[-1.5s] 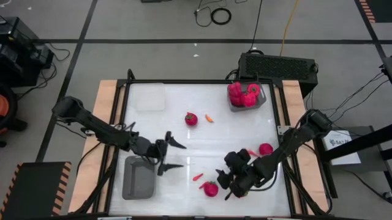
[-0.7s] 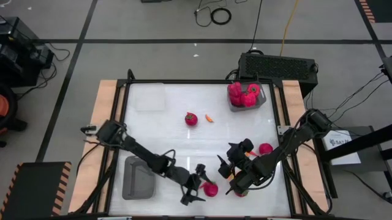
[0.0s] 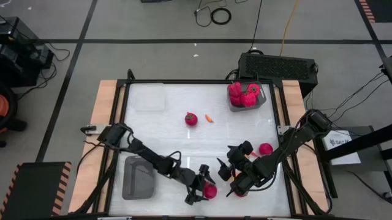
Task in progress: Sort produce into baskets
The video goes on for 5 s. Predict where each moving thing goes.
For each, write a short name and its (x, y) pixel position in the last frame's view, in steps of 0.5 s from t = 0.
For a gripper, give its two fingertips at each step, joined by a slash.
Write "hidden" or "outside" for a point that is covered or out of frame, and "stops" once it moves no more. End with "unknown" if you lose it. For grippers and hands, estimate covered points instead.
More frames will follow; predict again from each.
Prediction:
red radish: (210, 191) (210, 191) (210, 191) (210, 191) (210, 187) (184, 152) hidden (145, 91) (143, 98) hidden hidden
robot's left gripper: (215, 185)/(209, 200) (215, 185)/(208, 200) (214, 184)/(208, 199) (213, 185)/(209, 198) (214, 185)/(210, 196) (186, 146)/(185, 157) (152, 101)/(157, 110) (140, 90)/(148, 96) (135, 88)/(145, 95) (160, 102)/(167, 110) (187, 115)/(189, 128)
robot's right gripper: (217, 158)/(228, 147) (217, 158)/(227, 147) (215, 157)/(225, 146) (214, 156)/(224, 145) (214, 156)/(224, 145) (212, 158)/(222, 146) (210, 160)/(219, 148) (208, 155)/(217, 143) stops

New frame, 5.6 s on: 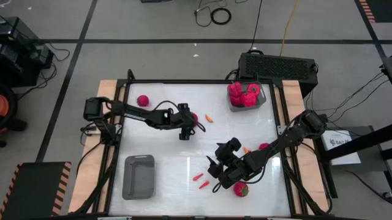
red radish: (191, 119) (190, 119) (189, 119) (189, 118) hidden hidden (154, 94) (157, 95) hidden (158, 101) (158, 101)
robot's left gripper: (193, 114)/(193, 126) (193, 110)/(195, 122) (188, 113)/(190, 124) (188, 115)/(190, 124) (183, 105)/(186, 115) (151, 85)/(158, 93) (143, 84)/(153, 92) (150, 88)/(160, 95) (174, 123)/(174, 135) (176, 160)/(168, 174) (178, 160)/(172, 174)
robot's right gripper: (207, 155)/(217, 144) (207, 156)/(217, 145) (207, 156)/(217, 145) (208, 156)/(217, 144) (208, 156)/(217, 145) (208, 158)/(218, 146) (207, 156)/(217, 145) (206, 157)/(216, 146) (204, 171)/(212, 157) (229, 184)/(242, 175) (235, 192)/(247, 184)

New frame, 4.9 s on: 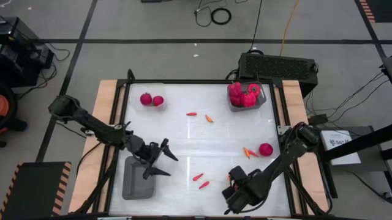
red radish: hidden hidden hidden (210, 163) (157, 101) (155, 89) (157, 90) (152, 92) stops
robot's left gripper: (178, 161)/(171, 175) (178, 160)/(172, 174) (175, 142)/(175, 156) (155, 117)/(161, 128) (141, 106)/(151, 114) (140, 105)/(150, 113) (139, 105)/(150, 113) (140, 105)/(150, 113) (140, 105)/(150, 113) (145, 108)/(154, 118) (151, 116)/(158, 127)
robot's right gripper: (234, 190)/(246, 182) (234, 195)/(247, 186) (234, 193)/(243, 186) (207, 166)/(215, 157) (153, 105)/(160, 98) (153, 91)/(158, 87) (154, 93)/(160, 88) (155, 91)/(162, 85) (155, 88)/(163, 81) (183, 116)/(192, 106) (225, 138)/(235, 127)

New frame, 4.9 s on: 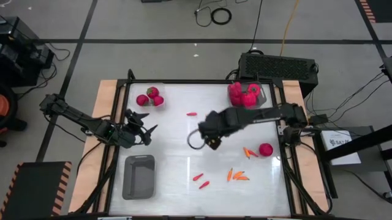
red radish: (153, 92) (153, 92) (153, 92) (153, 92) (153, 92) (153, 92) (153, 92) (153, 92) (144, 90) stops
red radish: (265, 150) (266, 150) (266, 151) (267, 151) hidden hidden (171, 103) (154, 90) stops
robot's left gripper: (150, 114)/(157, 125) (151, 117)/(158, 127) (151, 117)/(158, 127) (151, 117)/(158, 127) (151, 117)/(158, 127) (151, 117)/(159, 127) (150, 116)/(157, 126) (146, 114)/(154, 123) (146, 114)/(154, 123) (146, 115)/(154, 125) (149, 123)/(155, 134)
robot's right gripper: (217, 135)/(227, 124) (257, 154)/(260, 140) (267, 155)/(268, 142) (268, 158)/(271, 145) (268, 156)/(271, 145) (233, 140)/(238, 129) (166, 107)/(173, 98) (148, 93)/(156, 86) (145, 90)/(154, 81) (150, 90)/(159, 81) (198, 129)/(203, 117)

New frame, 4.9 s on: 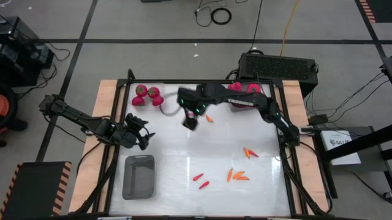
orange chili pepper: (230, 175) (230, 175) hidden hidden hidden hidden hidden (148, 174) (145, 177) (143, 171) (143, 171)
robot's left gripper: (149, 122)/(155, 133) (156, 132)/(160, 142) (160, 141)/(163, 152) (162, 143)/(165, 153) (157, 131)/(163, 142) (139, 120)/(147, 129) (140, 117)/(149, 126) (141, 117)/(150, 126) (141, 117)/(150, 126) (143, 119)/(152, 129) (160, 130)/(164, 143)
robot's right gripper: (189, 122)/(195, 111) (208, 152)/(213, 138) (230, 172)/(240, 163) (224, 176)/(235, 169) (227, 174)/(234, 171) (229, 173)/(229, 173) (176, 169)/(176, 168) (145, 176)/(145, 175) (140, 179)/(141, 174) (151, 179)/(151, 171) (178, 184)/(179, 176)

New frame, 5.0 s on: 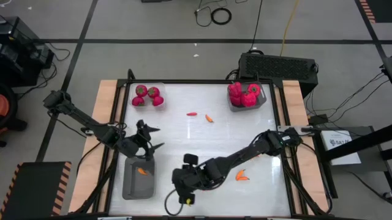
red chili pepper: hidden hidden hidden hidden hidden hidden (158, 192) (148, 190) (148, 185) stops
robot's left gripper: (160, 130)/(164, 143) (165, 135)/(168, 148) (168, 141)/(169, 156) (168, 141)/(169, 156) (168, 141)/(169, 156) (168, 140)/(169, 155) (168, 140)/(169, 154) (166, 135)/(169, 149) (160, 131)/(164, 144) stops
robot's right gripper: (178, 184)/(179, 176) (190, 196)/(191, 188) (195, 197)/(195, 189) (194, 183)/(194, 176) (196, 180)/(196, 174) (191, 180)/(191, 178) (159, 192)/(159, 191) (144, 192)/(143, 190) (144, 185)/(144, 182) (144, 182)/(144, 175) (172, 170)/(172, 163)

